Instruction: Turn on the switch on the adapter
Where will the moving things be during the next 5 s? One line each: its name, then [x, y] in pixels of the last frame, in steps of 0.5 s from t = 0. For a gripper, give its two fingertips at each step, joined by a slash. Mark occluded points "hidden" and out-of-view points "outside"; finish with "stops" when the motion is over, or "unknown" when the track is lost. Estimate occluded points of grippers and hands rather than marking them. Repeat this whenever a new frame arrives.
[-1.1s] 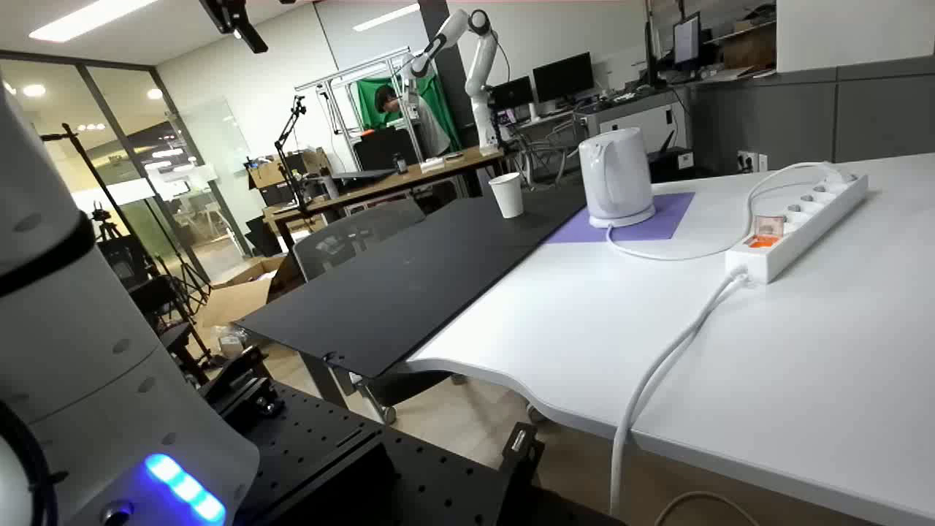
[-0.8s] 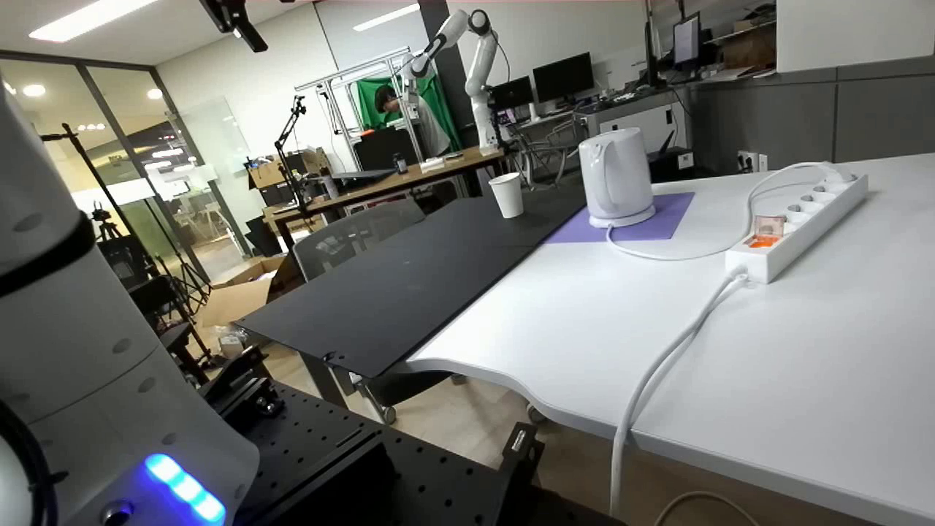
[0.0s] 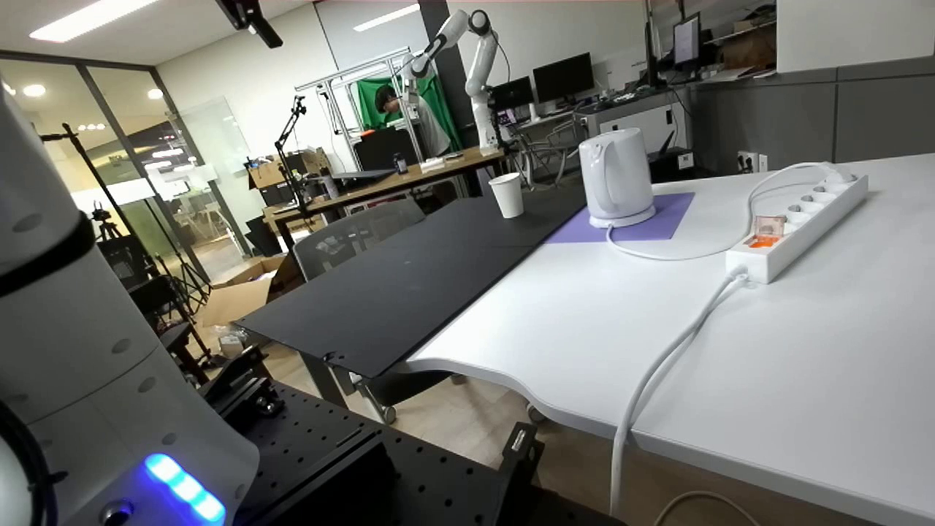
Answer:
gripper: outside/[280, 41] [442, 6]/[420, 36] [541, 39]/[537, 43] [581, 22]/[581, 23] [579, 24]/[579, 25] [592, 37]/[591, 37] [633, 109]/[632, 109] [677, 147]/[676, 148] [714, 177]/[713, 177] [731, 193]/[731, 193] [732, 192]/[731, 192]

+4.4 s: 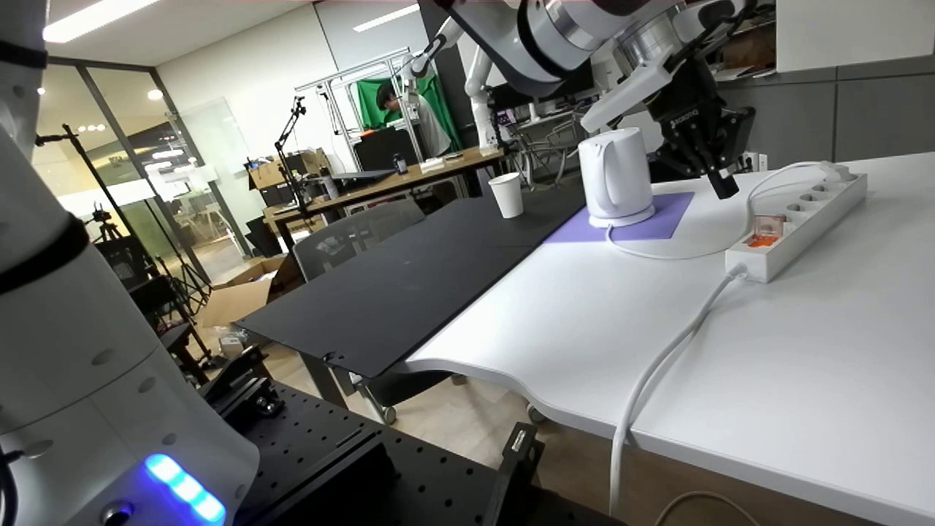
gripper: [731, 193]/[730, 193] [732, 192]/[731, 192] [736, 206]/[736, 206] [753, 231]/[752, 231] [761, 234]/[760, 234] [767, 239]/[767, 239] [779, 242]/[778, 242] [794, 246]/[794, 246] [799, 248]/[799, 248] [800, 238]/[800, 238] [786, 167]/[785, 167]

